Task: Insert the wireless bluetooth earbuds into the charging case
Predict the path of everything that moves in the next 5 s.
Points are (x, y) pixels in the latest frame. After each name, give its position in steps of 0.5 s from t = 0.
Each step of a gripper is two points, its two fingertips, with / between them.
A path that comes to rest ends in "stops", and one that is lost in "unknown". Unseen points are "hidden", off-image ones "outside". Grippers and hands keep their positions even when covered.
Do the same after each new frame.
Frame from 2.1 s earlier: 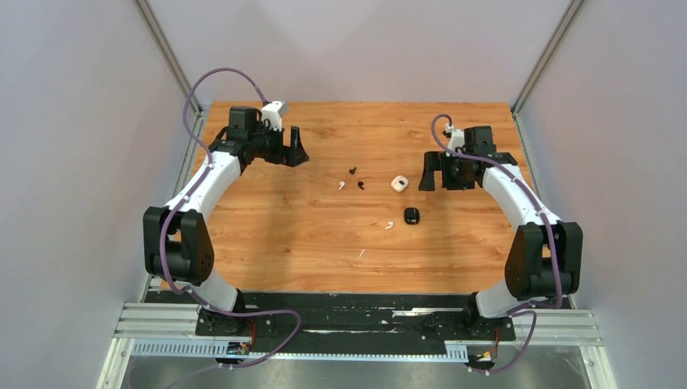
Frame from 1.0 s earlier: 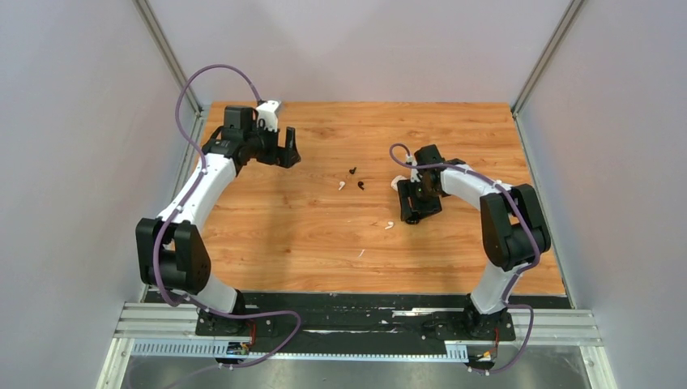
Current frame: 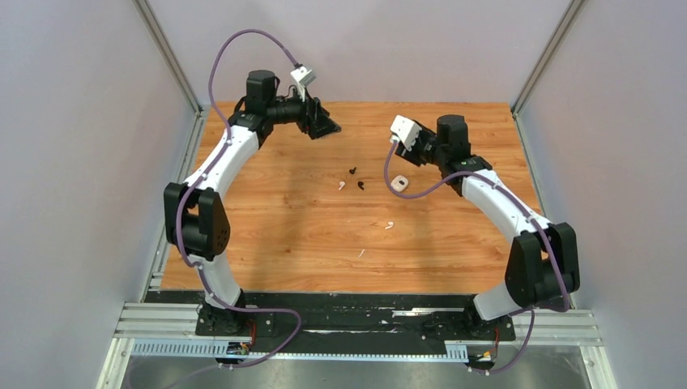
black charging case: hidden (371, 115) (370, 110) (371, 107) (372, 106) (367, 112) (358, 129) stops
robot's left gripper: (328, 115)/(339, 127) (351, 105)/(359, 116) (357, 103)/(363, 113) (365, 101)/(369, 112) (373, 106)/(376, 113) (371, 109)/(372, 111) (352, 138)/(352, 142) (354, 136)/(354, 140) stops
robot's right gripper: (401, 150)/(408, 137) (369, 123)/(374, 108) (367, 117)/(373, 103) (365, 118)/(372, 103) (366, 117)/(373, 102) (362, 133)/(376, 100) (385, 125)/(393, 106) (360, 143)/(362, 126) (362, 139)/(365, 127) (368, 128)/(373, 114) (365, 140)/(366, 122)

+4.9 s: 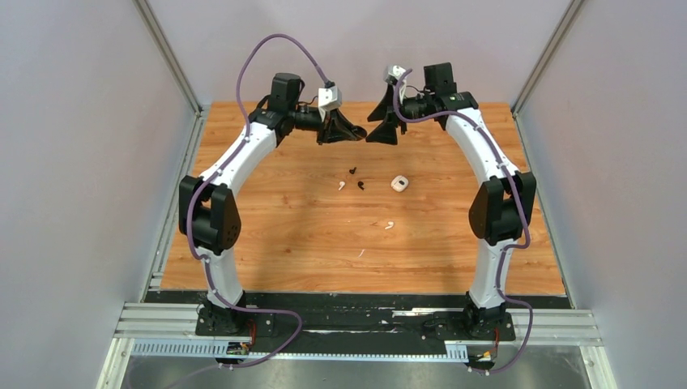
black charging case: (360, 132) (361, 129) (361, 126) (363, 124) (364, 121) (364, 119) (363, 118) (366, 122) (352, 140) stops
robot's left gripper: (357, 133)/(357, 137) (359, 131)/(359, 135) (359, 128)/(359, 133) (361, 130)/(362, 134) (362, 124)/(363, 128) (362, 124)/(363, 127) (362, 122)/(363, 125) (342, 121)/(348, 129) (346, 113)/(351, 119) (348, 126)/(352, 131) (351, 129)/(354, 132)
robot's right gripper: (366, 140)/(367, 121) (364, 136)/(366, 121) (365, 131)/(367, 120) (370, 123)/(374, 113) (369, 122)/(372, 113) (369, 120)/(371, 112) (367, 117)/(367, 116) (371, 119)/(372, 118) (360, 134)/(360, 132) stops

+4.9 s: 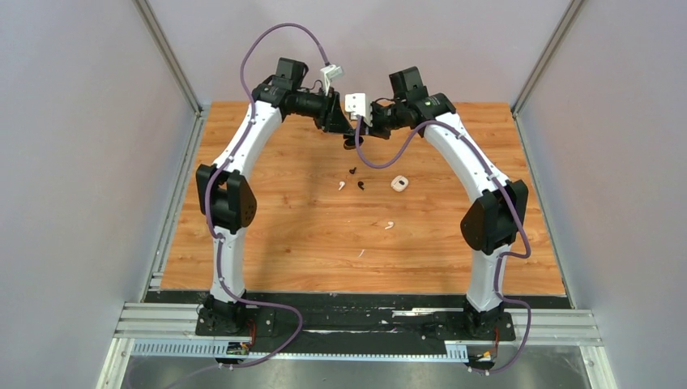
black charging case: (353, 140) (353, 139) (353, 138) (351, 138) (340, 142) (324, 145) stops
robot's left gripper: (351, 128)/(354, 132) (352, 129)/(355, 132) (353, 130)/(354, 131) (351, 129)/(352, 130) (338, 135)/(340, 137) (319, 137)/(321, 139) stops
robot's right gripper: (357, 134)/(357, 132) (357, 132)/(357, 131) (358, 132)/(358, 130) (359, 134)/(360, 118) (380, 133)/(385, 119) (373, 159)/(376, 151) (363, 178)/(364, 169) (361, 183)/(362, 174) (363, 188)/(362, 182) stops

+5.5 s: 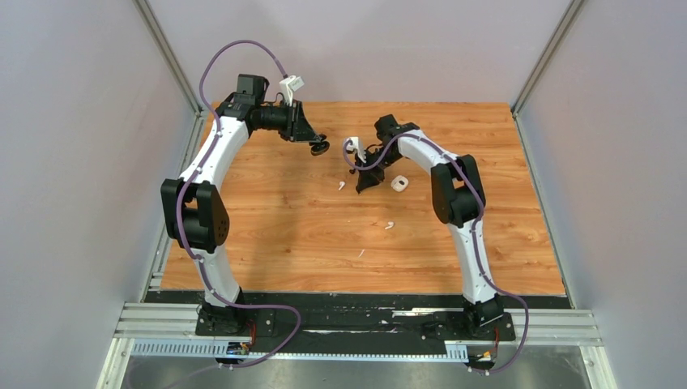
black charging case: (320, 145) (326, 135) (332, 127) (337, 119) (341, 111) (342, 107) stops
black earbud: (359, 190) (359, 137) hidden hidden hidden hidden hidden hidden hidden hidden hidden
robot's left gripper: (316, 137)/(319, 138) (322, 131)/(324, 132) (331, 118)/(334, 119) (335, 103)/(337, 103) (338, 101)/(340, 101) stops
robot's right gripper: (359, 189)/(359, 187) (362, 137)/(362, 134) (342, 119)/(343, 115) (339, 112)/(340, 109) (338, 113)/(339, 110) (338, 113)/(339, 110) (338, 107)/(339, 104) stops

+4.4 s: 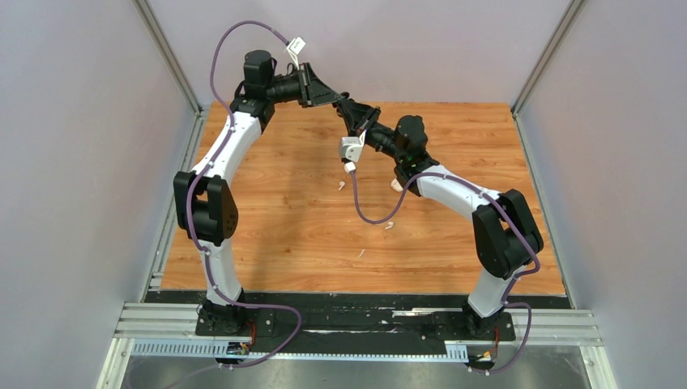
black charging case: (342, 103) (342, 103) (342, 103) (343, 104) (340, 110) (315, 126) (305, 126) (306, 132) stops
robot's left gripper: (340, 97)/(342, 97) (340, 97)/(342, 97) (339, 97)/(341, 96) (340, 97)/(341, 97) (339, 100)/(341, 100) (312, 120)/(315, 120) (300, 119)/(303, 119) (301, 125)/(304, 124) stops
robot's right gripper: (340, 105)/(341, 103) (340, 107)/(341, 105) (341, 111)/(342, 104) (340, 111)/(344, 96) (350, 130)/(357, 108) (364, 141)/(369, 133) (354, 170)/(355, 159) (354, 178)/(354, 170) stops

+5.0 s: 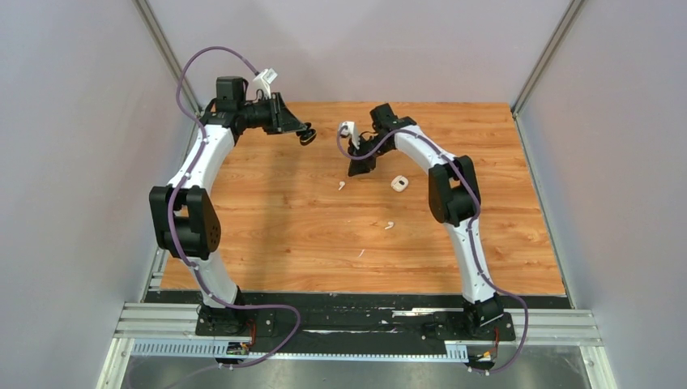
black charging case: (306, 134) (326, 143) (342, 151) (343, 143) stops
black earbud: (350, 173) (363, 141) (347, 143) hidden hidden hidden hidden hidden hidden hidden hidden
robot's left gripper: (303, 127)/(306, 127) (324, 135)/(326, 137) (339, 142)/(340, 143) stops
robot's right gripper: (351, 174)/(351, 172) (361, 138)/(361, 137) (349, 136)/(348, 136) (347, 140)/(347, 139) (346, 138)/(346, 137) (347, 139)/(347, 138) (346, 139)/(346, 138) (344, 137)/(344, 136) (345, 135)/(345, 134) (346, 139)/(347, 137) (344, 141)/(345, 140)

